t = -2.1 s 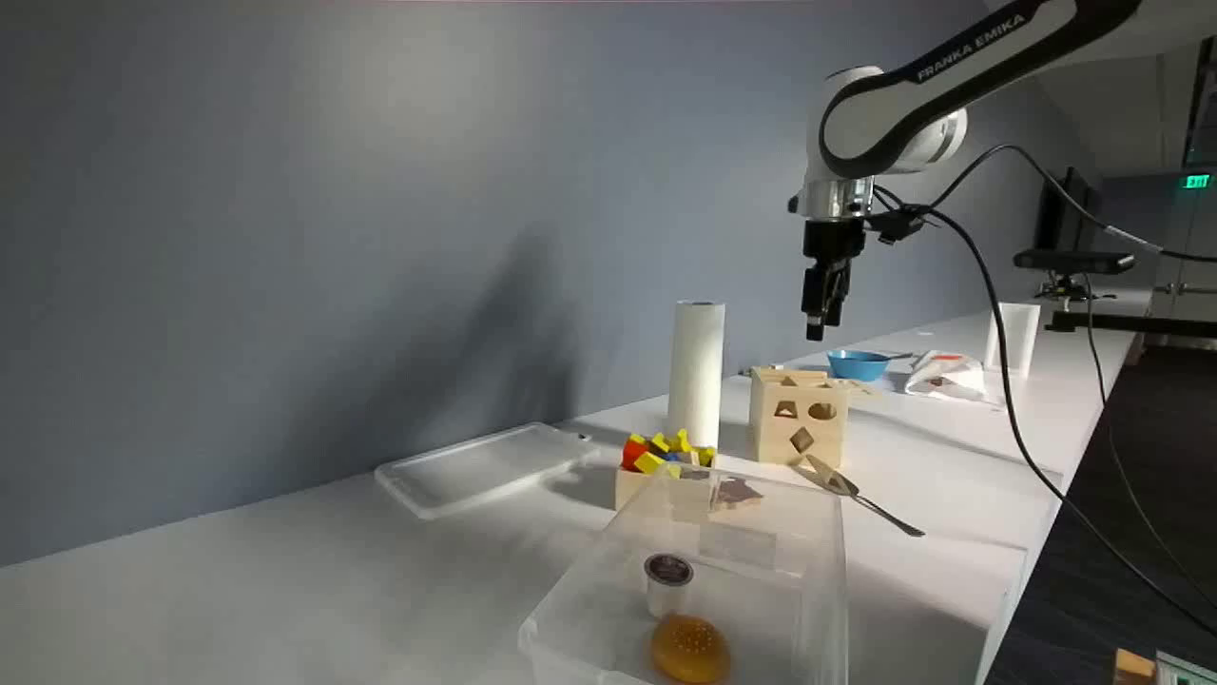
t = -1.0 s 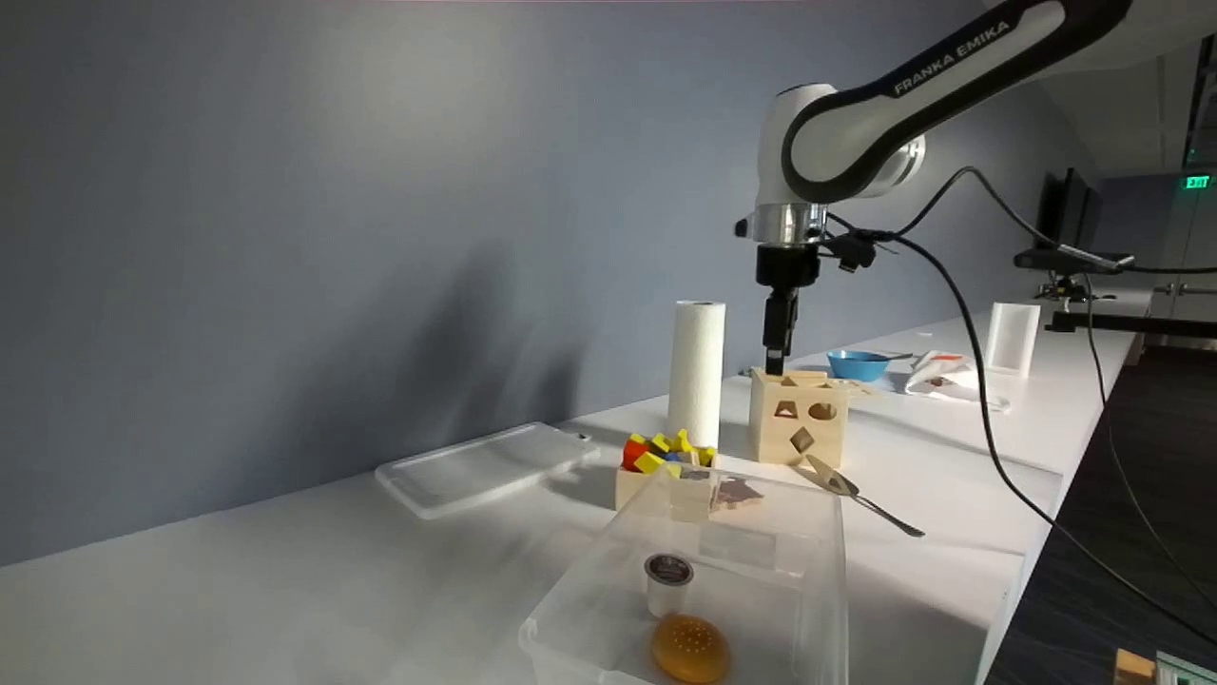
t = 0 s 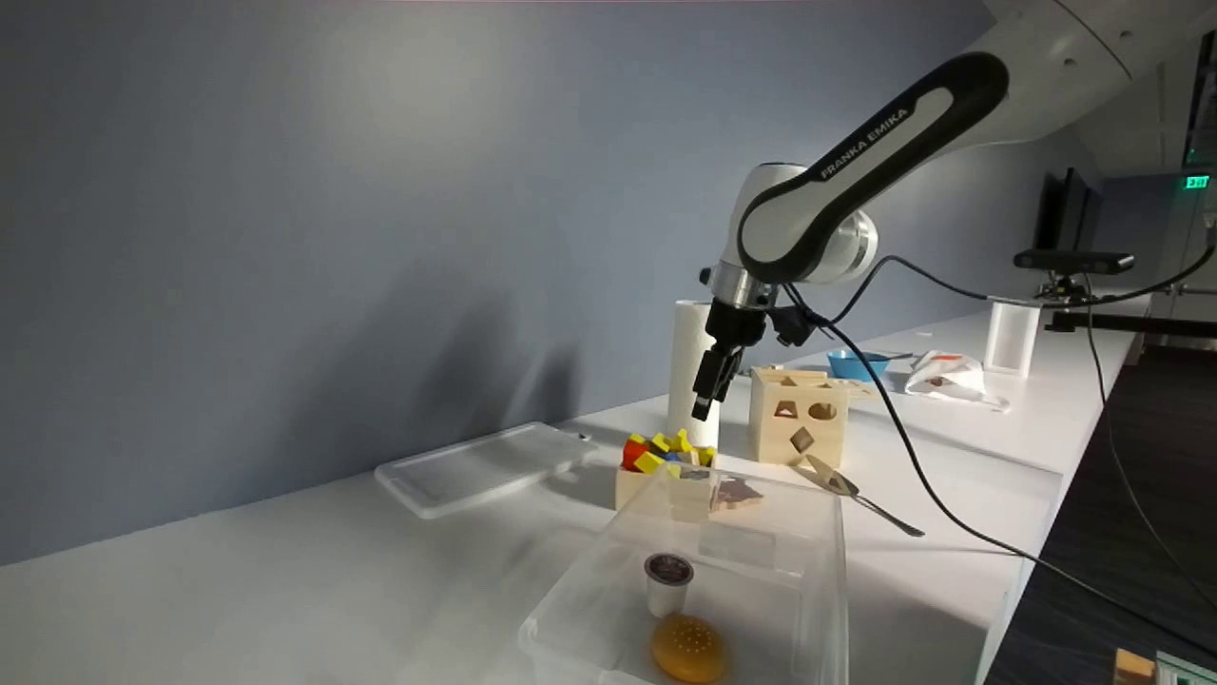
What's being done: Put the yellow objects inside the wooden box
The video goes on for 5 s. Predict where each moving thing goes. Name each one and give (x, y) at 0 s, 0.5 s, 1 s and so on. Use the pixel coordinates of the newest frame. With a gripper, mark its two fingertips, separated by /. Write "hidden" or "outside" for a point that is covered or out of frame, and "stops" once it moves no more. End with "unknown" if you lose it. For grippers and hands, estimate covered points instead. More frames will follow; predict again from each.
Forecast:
yellow arch block: (694, 449) (694, 449) (694, 449) (694, 449) (694, 449) (694, 441) (696, 398) (738, 366) (764, 356) (778, 357) (791, 358)
paper towel roll: (694, 377) (694, 377) (694, 377) (694, 377) (694, 377) (694, 377) (694, 377) (705, 377) (721, 417) stops
gripper: (717, 401)/(700, 419) (701, 418)/(684, 433) (687, 418)/(670, 433) (683, 429)/(672, 439) (684, 430)/(675, 440) (682, 436)/(677, 442) (682, 385)/(677, 391) (734, 347)/(724, 350) (762, 342)/(750, 344) (770, 332)/(757, 334) (792, 342)/(777, 343)

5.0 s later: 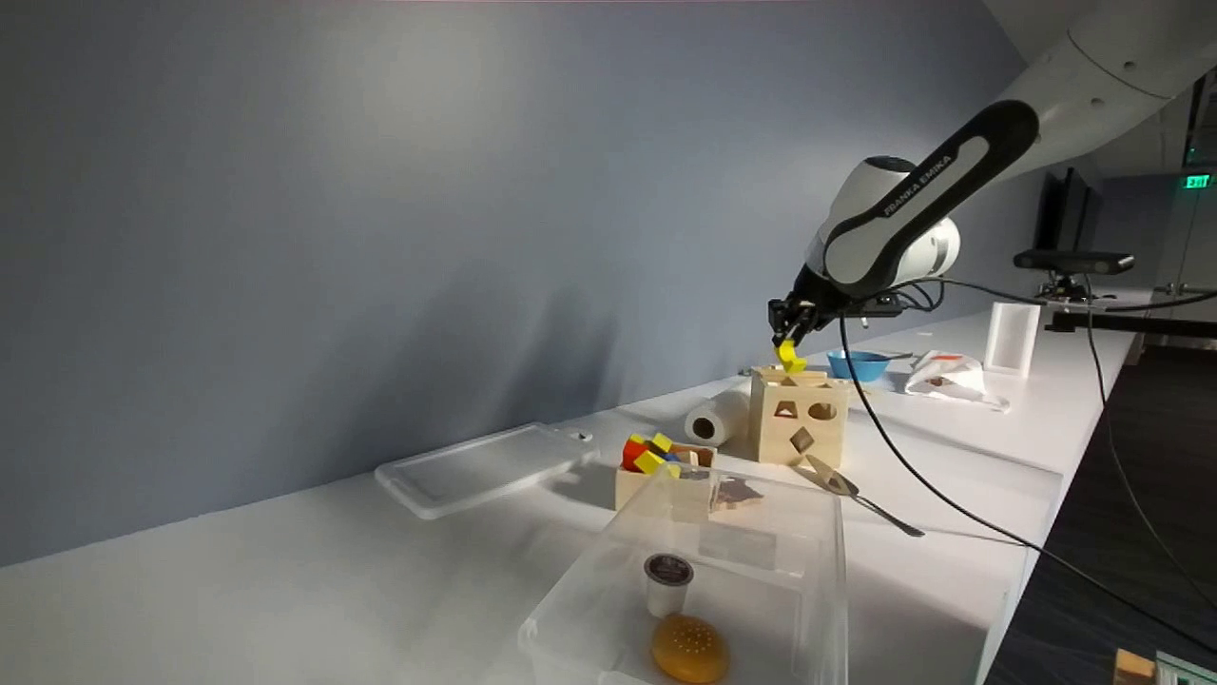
gripper: (792, 342)/(777, 343) (789, 357)/(773, 357) (791, 362)/(764, 361) (757, 337)/(718, 341) (701, 380)/(670, 387) (710, 404)/(679, 402) (708, 402)/(674, 396) (724, 417)/(679, 411) (700, 431)/(649, 413) (690, 429)/(640, 407) (685, 442)/(637, 420)

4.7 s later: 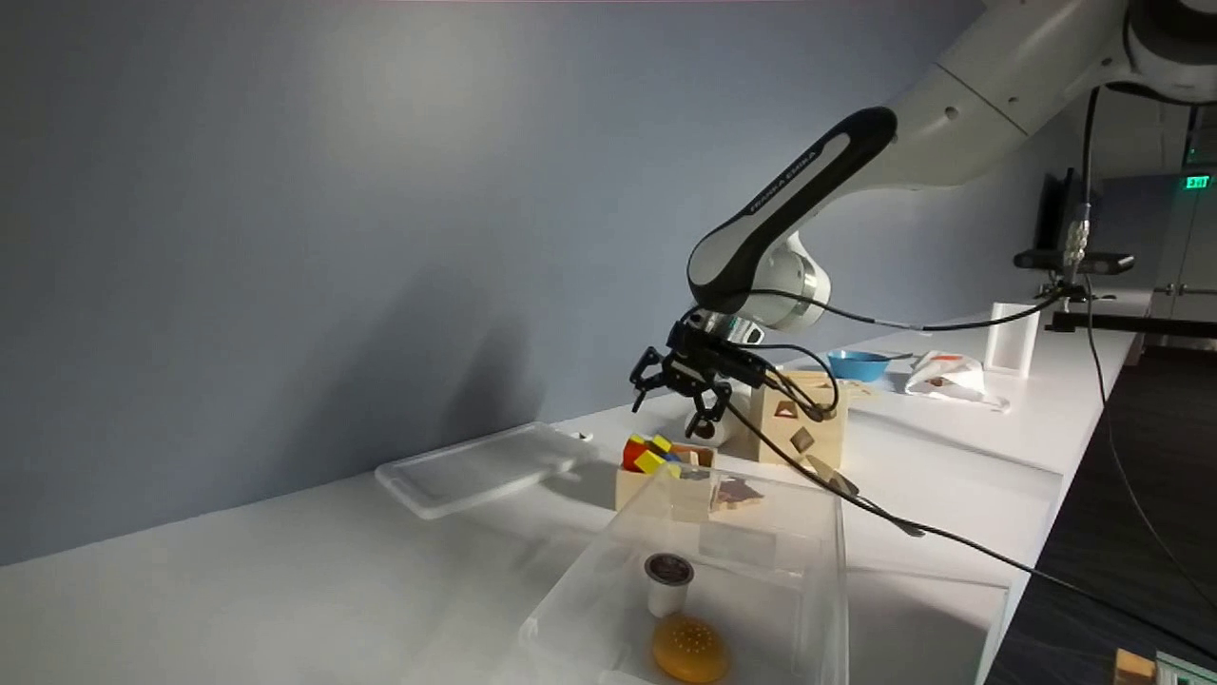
gripper: (686, 435)/(637, 413) (685, 446)/(638, 424) (671, 444)/(648, 434) (660, 440)/(659, 440) (670, 439)/(660, 435) (691, 442)/(652, 431) (700, 444)/(648, 431) (697, 453)/(645, 441) (686, 457)/(653, 450) (670, 451)/(661, 449) (669, 437)/(661, 435)

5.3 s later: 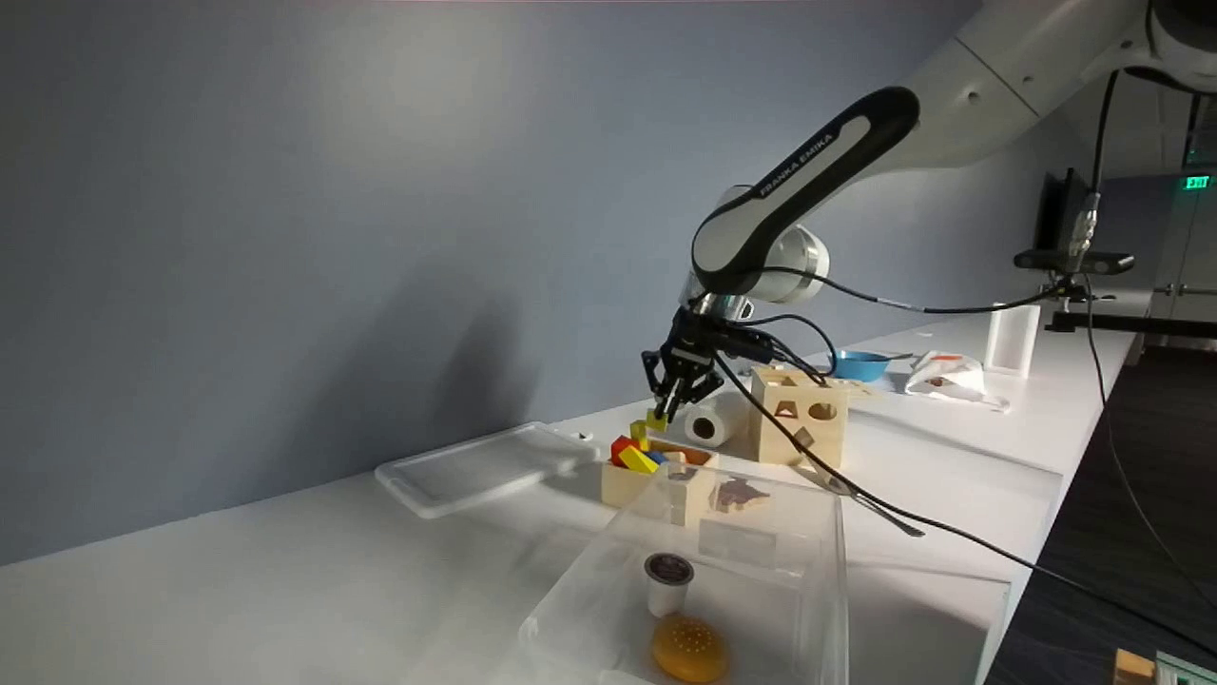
small yellow block: (654, 421) (681, 365) (721, 351) (762, 339) (776, 352) hidden hidden hidden hidden hidden hidden
gripper: (668, 421)/(660, 419) (688, 370)/(681, 368) (747, 344)/(740, 343) (768, 342)/(760, 342) (782, 352)/(775, 352) (787, 357)/(760, 357) (750, 367)/(703, 367) (705, 387)/(663, 391) (679, 398)/(650, 412) (659, 412)/(634, 428) (647, 412)/(623, 428)

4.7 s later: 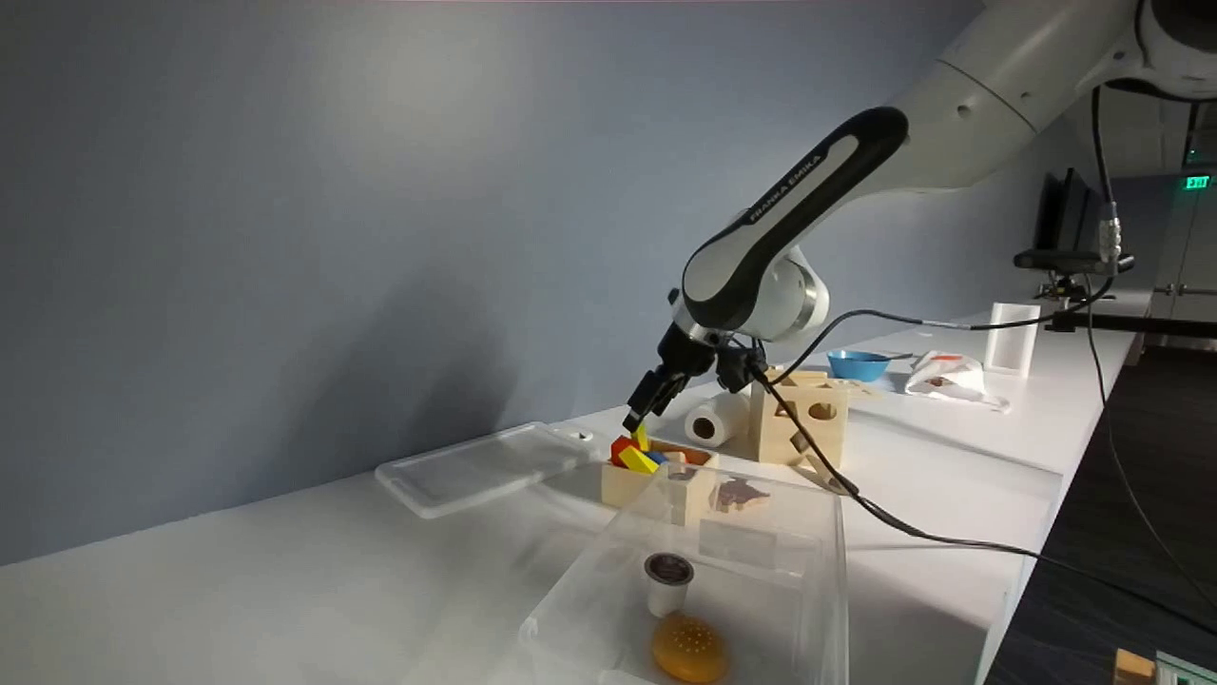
yellow rectangular block: (641, 438) (641, 438) (642, 440) (643, 439) (646, 418) (670, 368) (730, 341) (768, 344) stops
gripper: (654, 414)/(630, 430) (646, 410)/(622, 425) (648, 417)/(627, 431) (640, 430)/(631, 436) (637, 408)/(628, 413) (667, 352)/(655, 354) (738, 332)/(725, 333) (770, 334)/(755, 335) (760, 335)/(745, 336) (768, 334)/(753, 335) (775, 337)/(759, 339)

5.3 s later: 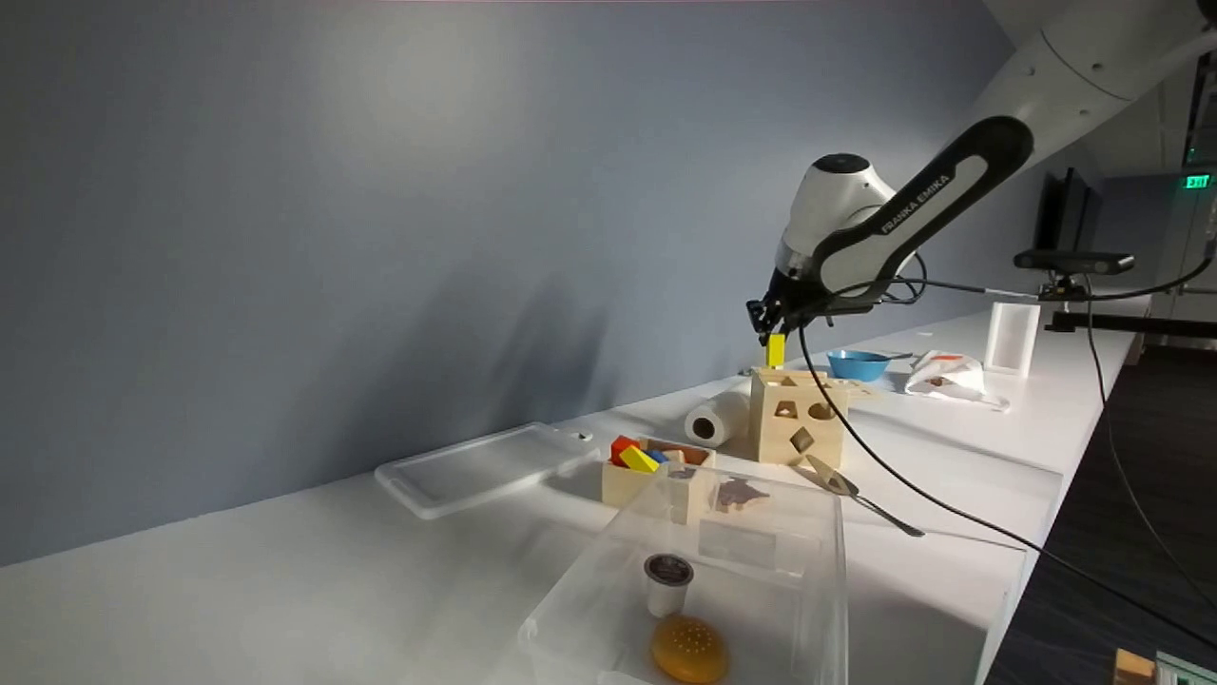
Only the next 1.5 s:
yellow rectangular block: (776, 350) (796, 423) (801, 438) (801, 438)
gripper: (780, 340)/(763, 342) (792, 338)/(757, 342) (775, 339)/(731, 342) (764, 342)/(729, 345)

